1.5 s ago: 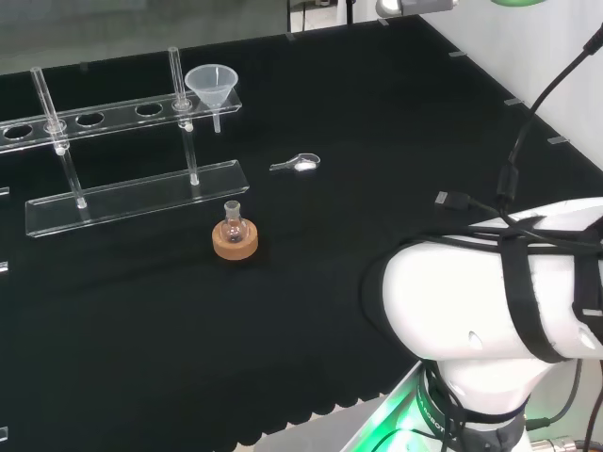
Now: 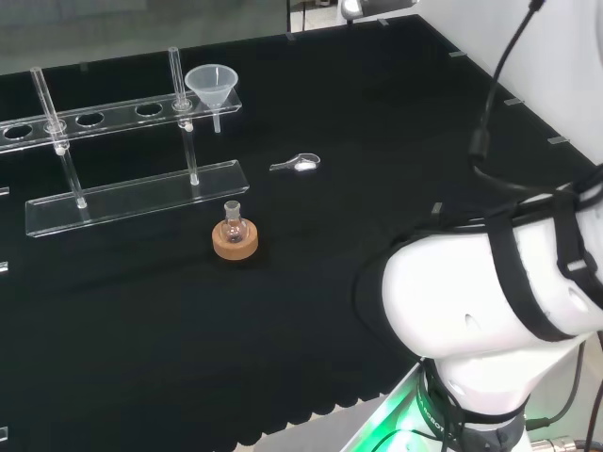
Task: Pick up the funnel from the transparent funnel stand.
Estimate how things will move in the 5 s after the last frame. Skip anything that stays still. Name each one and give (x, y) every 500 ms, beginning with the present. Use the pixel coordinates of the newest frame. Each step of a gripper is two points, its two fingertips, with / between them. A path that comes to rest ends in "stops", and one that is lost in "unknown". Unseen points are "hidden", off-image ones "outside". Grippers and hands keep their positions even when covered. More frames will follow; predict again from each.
robot gripper: outside outside (240, 24)/(239, 0) (212, 40)/(211, 2) (204, 65)/(204, 18) (195, 89)/(198, 34) (198, 93)/(199, 41) (201, 98)/(200, 48) (203, 103)/(201, 55) (205, 108)/(202, 63) (206, 108)/(204, 72)

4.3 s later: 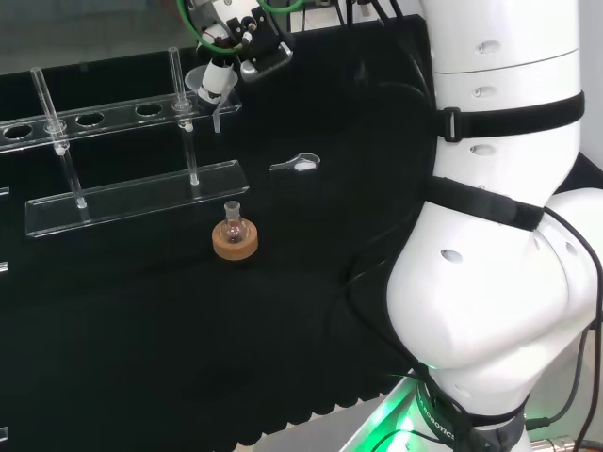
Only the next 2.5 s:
translucent plastic funnel: (212, 90) (212, 90) (209, 85) (205, 58) (211, 39) (214, 27)
robot gripper: (204, 106)/(202, 59) (206, 110)/(204, 68) (204, 105)/(205, 77) (200, 83)/(202, 55) (204, 65)/(206, 37) (207, 55)/(209, 26)

